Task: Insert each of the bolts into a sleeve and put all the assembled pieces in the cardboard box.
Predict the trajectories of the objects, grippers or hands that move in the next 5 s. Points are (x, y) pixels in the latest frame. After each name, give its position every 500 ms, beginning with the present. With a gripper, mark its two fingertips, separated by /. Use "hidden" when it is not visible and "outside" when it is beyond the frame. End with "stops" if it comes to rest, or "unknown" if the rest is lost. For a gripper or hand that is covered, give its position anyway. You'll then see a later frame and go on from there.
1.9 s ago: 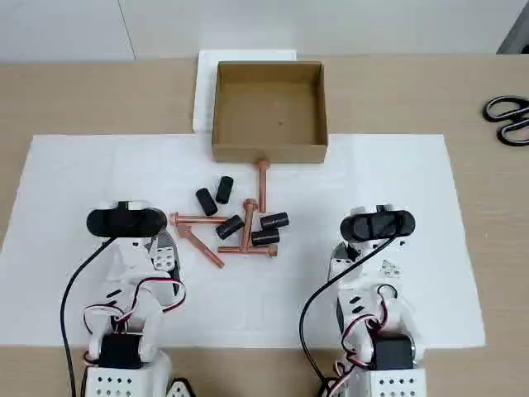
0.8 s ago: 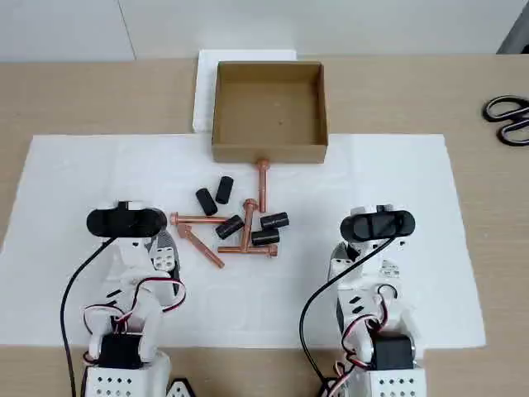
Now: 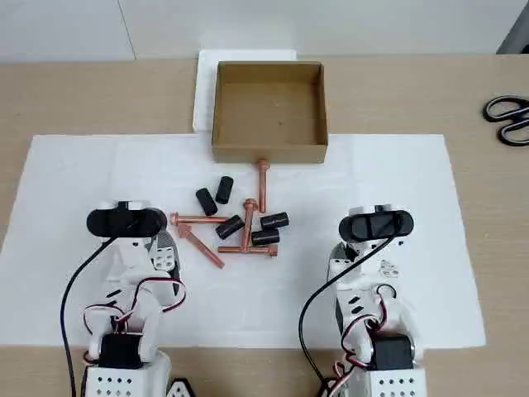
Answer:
black sleeve: (225, 189) (225, 189) (225, 189) (225, 189) (225, 189) (225, 189) (224, 190) (223, 190) (222, 191) (239, 175) hidden
left gripper: (154, 227)/(160, 227) (152, 221)/(159, 221) (154, 199)/(160, 199) (151, 180)/(158, 179) (139, 176)/(145, 174) (132, 177)/(139, 175) (132, 177)/(139, 175) (133, 177)/(139, 175) (133, 177)/(140, 175) (131, 175)/(138, 173) (169, 182)/(175, 181)
right gripper: (343, 241)/(350, 241) (326, 244)/(333, 243) (328, 242)/(334, 241) (337, 222)/(344, 222) (288, 196)/(302, 196) (234, 185)/(258, 185) (219, 186)/(244, 187) (216, 190)/(237, 192) (214, 194)/(230, 196) (231, 175)/(247, 177) (269, 152)/(285, 152)

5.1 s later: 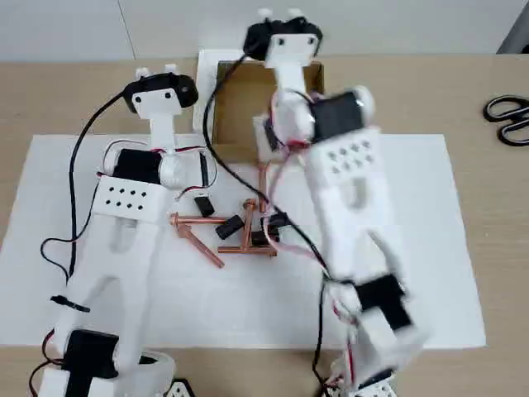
black sleeve: hidden hidden (348, 212) (348, 225) (348, 223) (348, 222) (348, 222) (348, 221) (349, 220) (330, 201) (309, 184)
copper bolt: (263, 185) (263, 185) (263, 185) (263, 185) (263, 185) (263, 185) (263, 185) (265, 181) (281, 162) (253, 130) (227, 102)
left gripper: (176, 183)/(183, 183) (207, 184)/(215, 184) (236, 167)/(246, 165) (250, 169)/(274, 167) (253, 178)/(287, 178) (248, 193)/(274, 192) (254, 181)/(275, 180) (260, 173)/(271, 173) (276, 153)/(287, 153) (247, 129)/(261, 128) (221, 107)/(237, 105)
right gripper: (276, 147)/(293, 147) (331, 192)/(347, 194) (340, 216)/(356, 217) (339, 224)/(356, 227) (338, 219)/(356, 222) (338, 217)/(356, 220) (338, 217)/(356, 220) (338, 216)/(356, 220) (339, 215)/(357, 218) (319, 198)/(339, 196) (298, 184)/(319, 176)

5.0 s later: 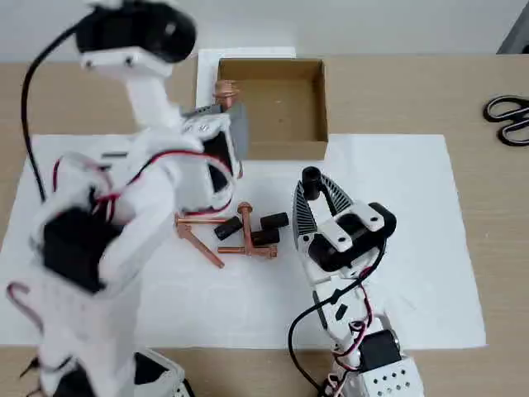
black sleeve: (312, 183) (278, 202) (276, 193) (276, 193) hidden hidden (284, 193) (300, 183) (329, 164) hidden hidden
copper bolt: (226, 101) (230, 116) (246, 128) (262, 127) (280, 141) (282, 159) (282, 177) (299, 175) (329, 156) hidden hidden
left gripper: (221, 106)/(236, 104) (225, 118)/(244, 115) (239, 129)/(259, 127) (252, 124)/(273, 124) (270, 137)/(290, 141) (263, 154)/(297, 167) (254, 171)/(304, 194) (227, 177)/(270, 197) (185, 173)/(203, 180) (165, 172)/(171, 172) (164, 172)/(170, 172)
right gripper: (300, 183)/(322, 175) (267, 203)/(287, 192) (265, 195)/(285, 183) (265, 195)/(284, 182) (266, 195)/(284, 183) (268, 194)/(288, 182) (271, 193)/(292, 181) (288, 182)/(309, 173) (319, 164)/(338, 158) (325, 141)/(344, 136) (311, 113)/(328, 109)

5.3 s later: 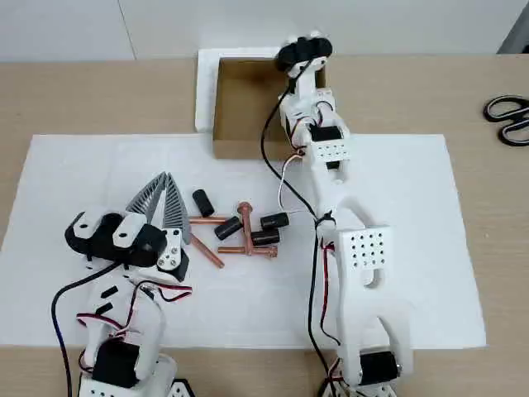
left gripper: (164, 173)/(169, 173) (163, 175)/(169, 175) (163, 175)/(169, 175) (163, 185)/(169, 185) (150, 191)/(156, 191) (141, 191)/(147, 191) stops
right gripper: (301, 94)/(317, 91) (296, 94)/(322, 92) (279, 109)/(308, 105) (262, 158)/(291, 154) (266, 188)/(290, 191) (262, 219)/(285, 225) (252, 218)/(276, 224) (259, 201)/(278, 212) (273, 196)/(287, 215) (278, 198)/(288, 222) (267, 213)/(277, 233)

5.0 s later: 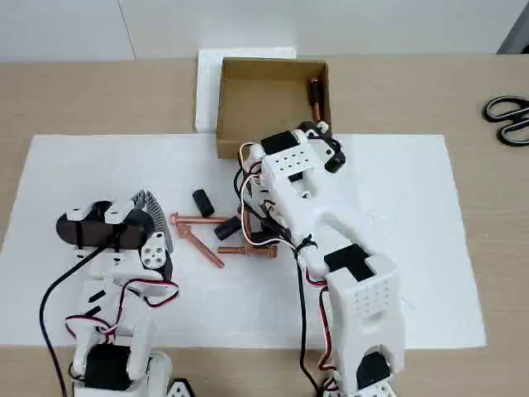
black sleeve: (274, 222) (285, 213) (295, 203) (301, 202) (300, 212) (298, 214) (297, 215) (300, 208) (304, 201) (305, 209) (304, 210)
black sleeve: (265, 237) (267, 242) (269, 246) stops
copper bolt: (248, 250) (249, 255) (249, 259) stops
right gripper: (267, 213)/(277, 233) (279, 204)/(289, 222) (291, 195)/(300, 210) (296, 194)/(308, 204) (292, 206)/(309, 207) (288, 209)/(306, 207) (288, 210)/(305, 207) (291, 203)/(308, 201) (295, 196)/(312, 195) (295, 204)/(313, 203) (295, 205)/(313, 203)

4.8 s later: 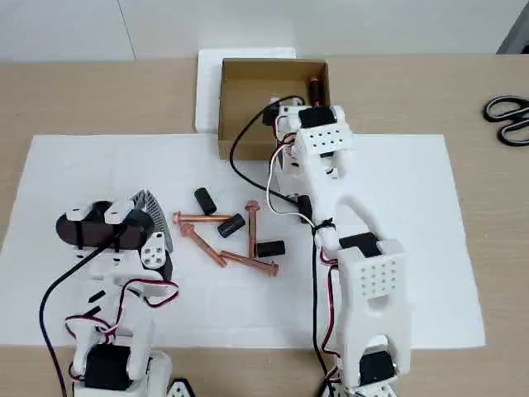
black sleeve: (305, 209) (303, 210) (310, 208) (303, 196) (290, 181) hidden hidden hidden hidden hidden hidden
left gripper: (142, 190)/(148, 190) (142, 190)/(148, 190) (142, 190)/(148, 190) (136, 191)/(143, 191) (142, 197)/(152, 196) (163, 194)/(181, 192) (176, 199)/(202, 194) (179, 217)/(210, 205) (182, 235)/(219, 215) (181, 245)/(217, 223) (174, 246)/(208, 222)
right gripper: (296, 204)/(313, 203) (294, 205)/(312, 203) (301, 203)/(318, 202) (294, 192)/(312, 190) (287, 183)/(305, 182) (302, 199)/(319, 199) (312, 209)/(329, 210) (315, 212)/(333, 213) (318, 215)/(336, 216) stops

